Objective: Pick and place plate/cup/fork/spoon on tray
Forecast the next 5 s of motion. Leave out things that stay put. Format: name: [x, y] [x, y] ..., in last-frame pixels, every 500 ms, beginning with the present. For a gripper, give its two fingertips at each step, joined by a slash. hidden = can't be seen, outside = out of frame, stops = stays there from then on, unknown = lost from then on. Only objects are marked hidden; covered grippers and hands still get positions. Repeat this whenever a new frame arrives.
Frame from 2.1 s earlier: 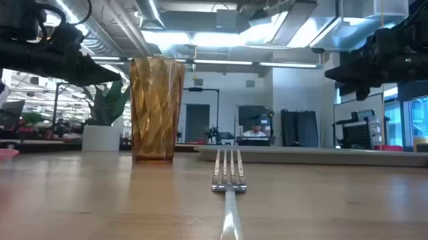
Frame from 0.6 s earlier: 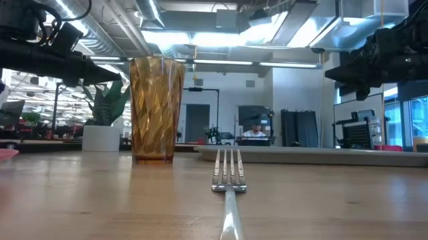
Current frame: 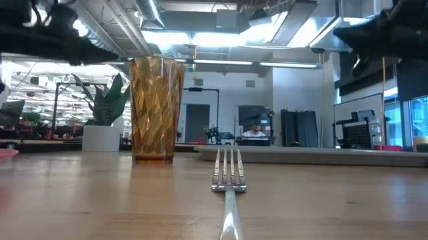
amber textured cup: [156, 109] [156, 109] [156, 109] [156, 109] [156, 109] [156, 109] [156, 109] [156, 109] [156, 109] [159, 108] [174, 88]
robot's left gripper: [119, 55]/[119, 55] [111, 40]/[111, 40] [124, 42]/[124, 42] [122, 33]/[122, 33] [115, 37]/[115, 37] [105, 43]/[105, 43] stops
robot's right gripper: [334, 29]/[333, 30] [333, 24]/[333, 25] [292, 26]/[292, 26] [241, 13]/[241, 14] [199, 26]/[202, 33] [168, 31]/[172, 40] [164, 57]/[169, 65] [168, 63]/[173, 69] [166, 68]/[172, 75] [167, 84]/[171, 87] [182, 66]/[182, 67]

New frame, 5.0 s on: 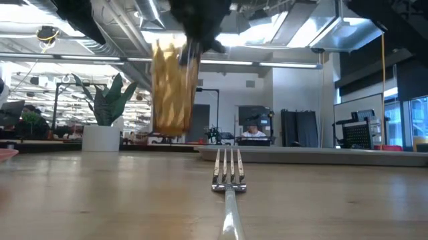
amber textured cup: [175, 87] [234, 66] [265, 61] [295, 78] [316, 108] [317, 115] [318, 123] stops
robot's left gripper: [105, 43]/[105, 43] [106, 43]/[106, 43] [106, 42]/[106, 42] [111, 43]/[111, 43] [114, 50]/[114, 50] [125, 50]/[125, 50] [133, 43]/[133, 43] stops
robot's right gripper: [184, 62]/[184, 63] [244, 49]/[244, 49] [265, 41]/[265, 42] [301, 61]/[301, 61] [326, 91]/[326, 91] [330, 109]/[331, 110] [329, 112]/[333, 112] [325, 108]/[332, 109] [327, 85]/[334, 86] [324, 51]/[325, 52] [314, 34]/[314, 35]

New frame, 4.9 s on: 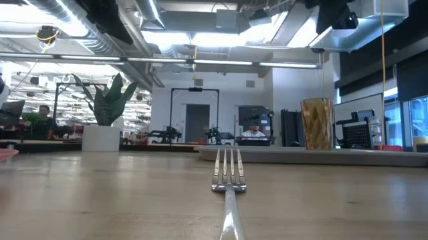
pink plate: [3, 155] [3, 155] [3, 155] [3, 155] [3, 155] [3, 155] [3, 155] [6, 146] hidden [7, 132] [35, 94]
robot's left gripper: [133, 43]/[133, 43] [101, 39]/[101, 39] [79, 34]/[77, 30] [31, 70]/[22, 63] [7, 90]/outside outside outside outside outside outside [41, 69]/[41, 69]
robot's right gripper: [317, 32]/[317, 33] [299, 36]/[299, 36] [294, 33]/[294, 34] [290, 28]/[290, 28] [288, 24]/[288, 25] [288, 24]/[288, 25] [288, 24]/[288, 25] [288, 25]/[288, 25] [288, 25]/[288, 25] [289, 27]/[289, 27] [290, 21]/[290, 21]

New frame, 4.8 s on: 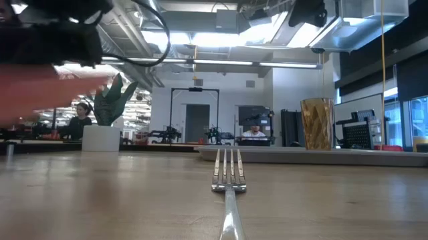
pink plate: [13, 95] [66, 94] [154, 78] [241, 79] [264, 99] [272, 122] [275, 137] [272, 138] [270, 140] [270, 146] [270, 150]
robot's left gripper: outside [84, 62]/[84, 62] [134, 58]/[134, 58] [206, 63]/[206, 63] [243, 97]/[243, 97] [241, 123]/[241, 123] [241, 126]/[242, 126] [237, 128]/[238, 128] [245, 125]/[245, 125] [247, 124]/[249, 124] [222, 114]/[222, 113]
robot's right gripper: [289, 24]/[290, 25] [294, 21]/[294, 22] [299, 23]/[299, 23] [311, 25]/[311, 25] [314, 25]/[314, 25] [314, 25]/[314, 25] [314, 25]/[314, 25] [314, 25]/[314, 25] [314, 25]/[314, 25] [314, 25]/[314, 25] [331, 44]/[331, 44]

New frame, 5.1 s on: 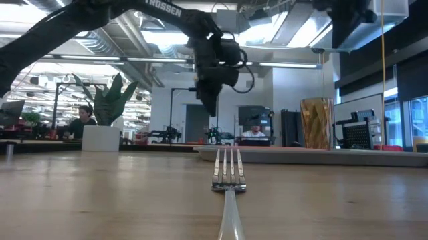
amber textured cup: [317, 124] [317, 124] [317, 124] [316, 124] [316, 124] [306, 124] [295, 123] [282, 122] [278, 122] stops
pink plate: [270, 150] [270, 150] [270, 150] [269, 150] [269, 150] [257, 150] [243, 150] [226, 149] [224, 146] [224, 145] [220, 149]
grey tray: [314, 156] [314, 156] [314, 156] [314, 156] [313, 156] [301, 156] [287, 157] [267, 157] [262, 157] stops
robot's left gripper: [212, 115]/[212, 115] [206, 133]/[206, 133] [202, 145]/[202, 145] [209, 144]/[209, 144] [206, 151]/[206, 151] [192, 151]/[192, 151] [173, 153]/[173, 153] [156, 155]/[156, 155] [142, 151]/[142, 151] [144, 151]/[144, 151] [159, 121]/[159, 121]
robot's right gripper: [335, 51]/[335, 51] [359, 105]/[359, 105] [362, 141]/[362, 141] [357, 151]/[357, 151] [354, 150]/[354, 150] [352, 150]/[352, 150] [349, 146]/[349, 146] [333, 108]/[333, 108] [320, 75]/[320, 75] [322, 72]/[322, 72] [327, 80]/[327, 80]

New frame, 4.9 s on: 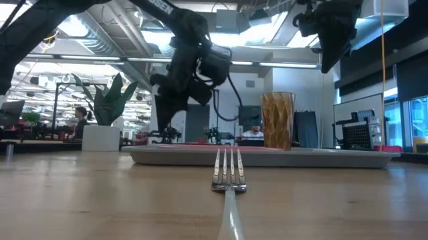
amber textured cup: [278, 122] [278, 122] [278, 122] [278, 121] [280, 121] [280, 121] [280, 121] [280, 121] [286, 121] [297, 122] [298, 123]
robot's left gripper: [158, 129]/[158, 129] [167, 88]/[167, 88] [171, 63]/[171, 63] stops
robot's right gripper: [324, 74]/[324, 74] [341, 119]/[341, 119] [365, 156]/[365, 157] [364, 160]/[364, 160] [348, 117]/[348, 117] [298, 63]/[301, 65] [287, 76]/[293, 80] [285, 101]/[290, 103] [292, 112]/[292, 112] [303, 112]/[303, 112] [301, 113]/[304, 113]

